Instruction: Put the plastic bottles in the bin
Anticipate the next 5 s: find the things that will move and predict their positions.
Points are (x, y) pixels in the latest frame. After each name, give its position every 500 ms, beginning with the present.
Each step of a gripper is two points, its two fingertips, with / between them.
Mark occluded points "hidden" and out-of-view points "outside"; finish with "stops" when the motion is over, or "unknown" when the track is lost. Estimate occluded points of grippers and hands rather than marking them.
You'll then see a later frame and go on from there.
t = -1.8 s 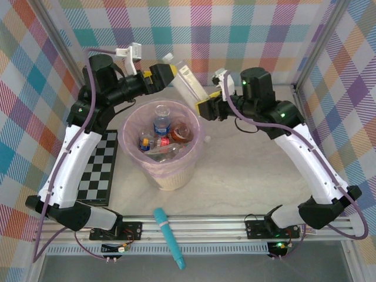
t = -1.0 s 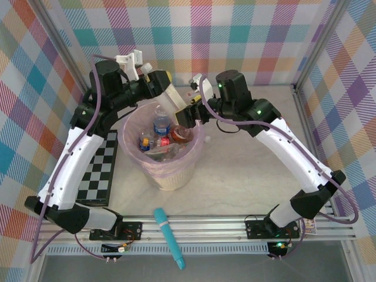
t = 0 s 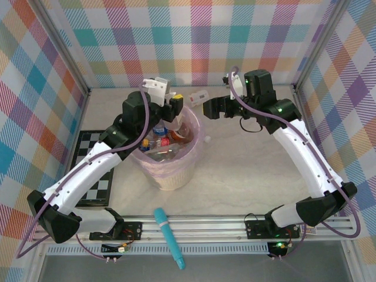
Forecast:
square clear bottle with white cap: (170, 114) (170, 121) (169, 120) (167, 125) (168, 133) (167, 130) (167, 131) stops
bin with pink liner: (162, 144) (162, 144) (162, 144) (162, 146) (159, 150) (158, 153) stops
robot's left gripper: (166, 92)/(180, 96) (170, 103)/(184, 108) (160, 98)/(175, 102) (157, 107)/(171, 108) (160, 118)/(173, 119) (151, 97)/(172, 101) (157, 100)/(157, 100) (155, 109)/(158, 109) (127, 100)/(144, 98) (122, 120)/(144, 119) (125, 125)/(143, 123)
robot's right gripper: (204, 107)/(221, 103) (204, 108)/(222, 104) (204, 108)/(221, 104) (204, 109)/(221, 104) (203, 109)/(219, 105) (202, 109)/(219, 105) (202, 111)/(219, 108) (206, 108)/(223, 107) (206, 98)/(221, 107) (196, 92)/(208, 105) (193, 93)/(203, 107)

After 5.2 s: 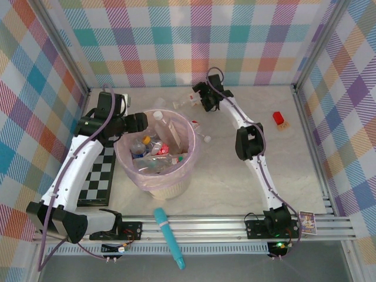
square clear bottle with white cap: (168, 133) (168, 133) (168, 133) (168, 133) (171, 130) (173, 127) (173, 126) (174, 125) (173, 126) (173, 126) (168, 126)
bottle with white and orange label: (192, 99) (206, 100) (221, 102) (236, 104) (227, 101) (202, 114) (181, 133) (187, 135) (187, 137) (187, 137) (184, 136)
bin with pink liner: (157, 153) (157, 153) (157, 153) (157, 153) (162, 150) (166, 148) (169, 146) (170, 146) (170, 146) (170, 146) (167, 146)
robot's left gripper: (125, 124)/(143, 121) (125, 123)/(143, 120) (126, 123)/(144, 120) (132, 121)/(146, 118) (137, 116)/(149, 113) (140, 114)/(152, 111) (142, 112)/(154, 110) (143, 112)/(154, 109) (143, 112)/(154, 109) (143, 111)/(154, 109) (137, 113)/(147, 110)
robot's right gripper: (194, 91)/(202, 104) (202, 97)/(208, 107) (224, 104)/(230, 114) (243, 93)/(250, 101) (246, 84)/(255, 89) (202, 100)/(210, 100) (175, 119)/(186, 117) (177, 110)/(196, 105) (174, 117)/(184, 114) (184, 98)/(197, 93) (223, 109)/(236, 109)

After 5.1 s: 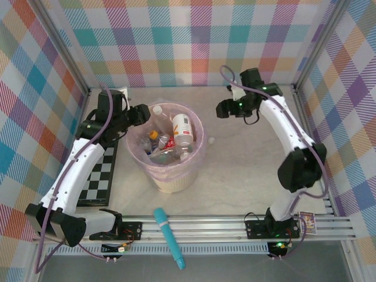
square clear bottle with white cap: (167, 126) (167, 126) (167, 126) (167, 126) (178, 123) (201, 120) (213, 121) stops
bottle with white and orange label: (183, 136) (183, 136) (183, 136) (183, 136) (193, 133) (214, 136) (223, 141) stops
water bottle with red label and white cap: (196, 128) (196, 128) (196, 128) (209, 129) (229, 116) (250, 84) (210, 106) (210, 130) (199, 134) stops
bin with pink liner: (167, 146) (167, 146) (166, 146) (167, 146) (176, 144) (196, 143) (207, 145) stops
robot's left gripper: (135, 114)/(146, 111) (134, 115)/(145, 112) (135, 115)/(145, 112) (136, 113)/(146, 110) (145, 109)/(154, 105) (169, 101)/(177, 98) (174, 95)/(186, 90) (140, 88)/(155, 82) (139, 106)/(156, 102) (139, 112)/(156, 109) (140, 110)/(156, 108)
robot's right gripper: (218, 115)/(232, 114) (196, 130)/(212, 129) (190, 133)/(207, 133) (206, 134)/(219, 135) (227, 123)/(240, 125) (249, 94)/(263, 97) (213, 116)/(226, 118) (210, 137)/(223, 139) (204, 136)/(221, 141) (200, 143)/(212, 145) (212, 122)/(227, 126)

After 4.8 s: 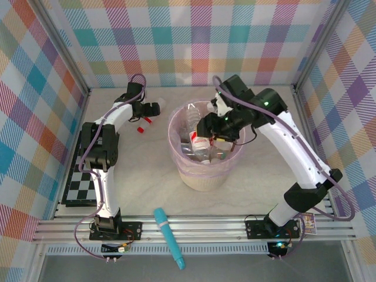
translucent bottle with red cap: (152, 115) (152, 115) (151, 116) (151, 117) (154, 105) (164, 85) (174, 99) (181, 95) (187, 95) (185, 117) (182, 135)
robot's left gripper: (139, 114)/(156, 111) (142, 109)/(157, 108) (146, 115)/(154, 114) (147, 117)/(152, 116) (144, 110)/(150, 109) (155, 88)/(161, 90) (166, 103)/(171, 105) (167, 99)/(176, 103) (151, 99)/(158, 95) (165, 122)/(172, 117) (167, 122)/(172, 117)
robot's right gripper: (200, 135)/(214, 137) (218, 120)/(232, 125) (223, 120)/(236, 125) (224, 115)/(236, 120) (220, 107)/(231, 112) (188, 83)/(202, 82) (177, 81)/(192, 79) (181, 74)/(190, 72) (192, 74)/(200, 68) (177, 101)/(183, 94) (176, 129)/(184, 116)

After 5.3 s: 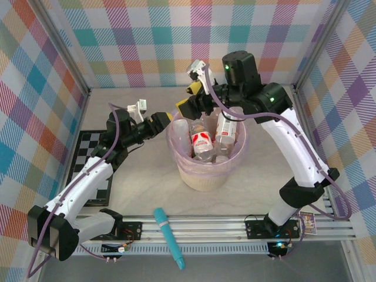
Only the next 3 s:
square clear bottle with white cap: (213, 125) (218, 124) (223, 123) (229, 122) stops
bottle with white and orange label: (225, 136) (230, 137) (234, 138) (239, 139) stops
water bottle with red label and white cap: (201, 139) (205, 138) (210, 137) (214, 136) stops
translucent bottle with red cap: (182, 139) (187, 138) (192, 137) (197, 137) stops
bin with pink liner: (207, 145) (211, 145) (216, 145) (221, 145) stops
robot's left gripper: (167, 122)/(172, 117) (180, 121)/(187, 118) (176, 104)/(190, 100) (132, 114)/(149, 107) (116, 140)/(137, 136) stops
robot's right gripper: (177, 106)/(187, 92) (225, 89)/(240, 88) (266, 108)/(285, 118) (257, 123)/(274, 131) (250, 137)/(269, 139) (248, 136)/(266, 136) (248, 136)/(266, 136)

